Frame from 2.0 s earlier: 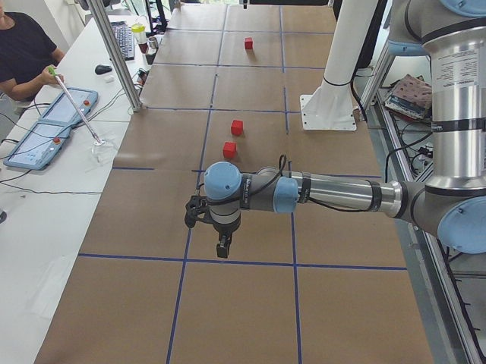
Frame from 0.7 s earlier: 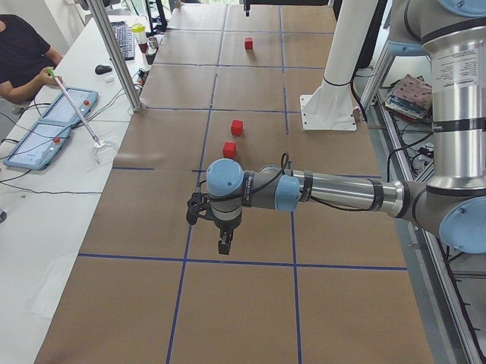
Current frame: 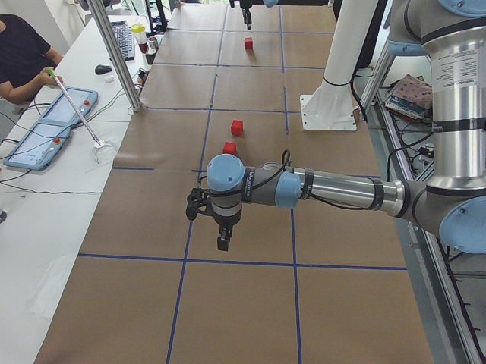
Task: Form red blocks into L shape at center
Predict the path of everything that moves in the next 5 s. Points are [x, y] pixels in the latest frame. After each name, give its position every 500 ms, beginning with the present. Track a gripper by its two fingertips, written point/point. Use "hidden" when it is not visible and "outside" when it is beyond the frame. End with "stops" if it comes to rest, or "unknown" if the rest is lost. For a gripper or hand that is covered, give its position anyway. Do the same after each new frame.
red cube: [248, 44] [248, 44] [248, 44] [248, 45] [249, 52] [250, 73] [251, 94] [251, 99] [251, 103] [252, 106] [253, 108]
robot's left gripper: [225, 246]/[231, 220] [224, 244]/[229, 218] [222, 240]/[228, 214] [221, 234]/[228, 209] [220, 230]/[227, 205] [221, 227]/[229, 202] [221, 223]/[229, 198] stops
robot's right gripper: [249, 31]/[246, 25] [249, 38]/[246, 31] [249, 42]/[245, 35] [250, 46]/[246, 40] [246, 49]/[244, 45] [247, 66]/[246, 63] [247, 96]/[247, 92] [246, 104]/[247, 99] [247, 108]/[248, 102] [249, 110]/[250, 104] [249, 112]/[250, 104]

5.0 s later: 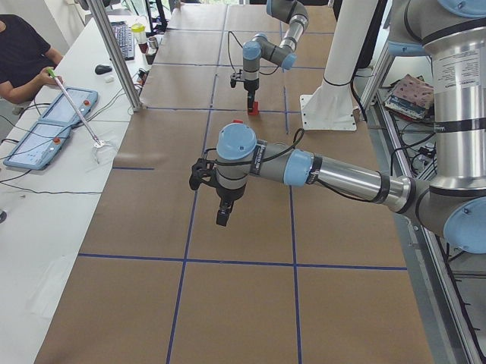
red cube: [237, 127] [237, 127] [237, 127] [237, 127] [237, 127] [237, 128] [237, 128] [237, 124] [236, 117] [237, 111] [241, 108]
robot's left gripper: [223, 222]/[231, 197] [224, 215]/[232, 191] [224, 176]/[233, 156] [237, 135]/[245, 119] [243, 129]/[248, 116] [239, 131]/[243, 118] [235, 132]/[239, 120] [234, 131]/[237, 123] [233, 121]/[235, 114] [235, 114]/[237, 107] [240, 111]/[241, 104]
robot's right gripper: [249, 113]/[250, 104] [247, 105]/[249, 95] [246, 83]/[249, 75] [251, 69]/[253, 62] [252, 66]/[255, 58] [252, 66]/[255, 58] [252, 67]/[256, 59] [252, 66]/[255, 58] [249, 61]/[252, 53] [249, 57]/[251, 48] [249, 56]/[251, 47]

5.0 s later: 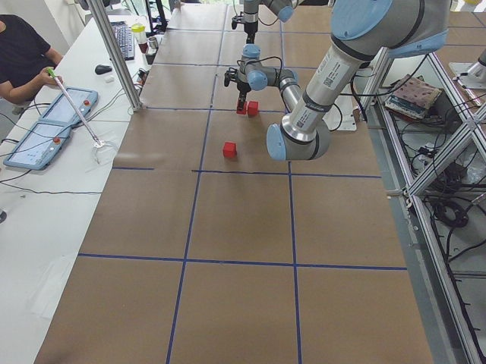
robot's left gripper: [240, 111]/[241, 104] [243, 111]/[244, 104] [243, 111]/[244, 104] [244, 110]/[244, 104] [244, 111]/[245, 104] [243, 109]/[245, 98] [233, 110]/[235, 98] [220, 134]/[226, 121] [225, 150]/[231, 136] [227, 154]/[232, 140] [226, 155]/[231, 142]
robot's right gripper: [249, 56]/[251, 47] [249, 56]/[251, 47] [248, 55]/[251, 47] [248, 55]/[251, 47] [248, 55]/[251, 47] [248, 55]/[251, 46] [246, 48]/[249, 40] [246, 44]/[248, 36] stops

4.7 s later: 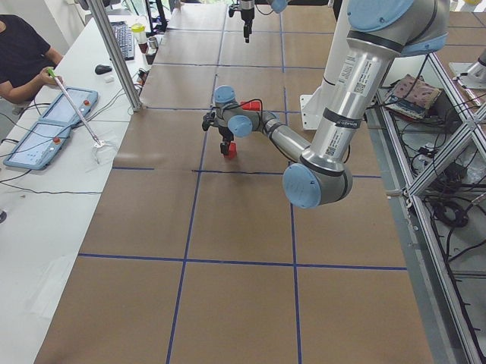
red cube: [229, 149] [228, 145] [230, 138] [238, 128] [246, 117] stops
robot's left gripper: [227, 155]/[232, 141] [227, 155]/[231, 143] [226, 138]/[226, 129] [241, 121]/[238, 114] [250, 119]/[242, 114] [254, 117]/[243, 115] [251, 114]/[241, 113] stops

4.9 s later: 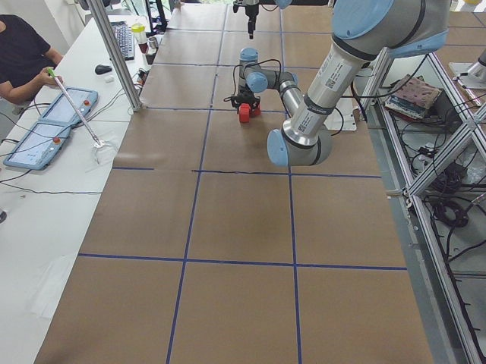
robot's left gripper: [250, 114]/[239, 114] [253, 112]/[236, 111] [254, 106]/[237, 102] [256, 114]/[242, 103] [248, 135]/[241, 121] [238, 161]/[236, 145] [222, 202]/[227, 182] [219, 242]/[225, 217] [222, 246]/[227, 220] [222, 247]/[227, 221] [225, 250]/[229, 224]
robot's right gripper: [251, 40]/[253, 32] [251, 40]/[253, 32] [250, 38]/[252, 30] [242, 26]/[244, 19] [236, 14]/[238, 7] [237, 7]/[238, 1] [240, 6]/outside stops

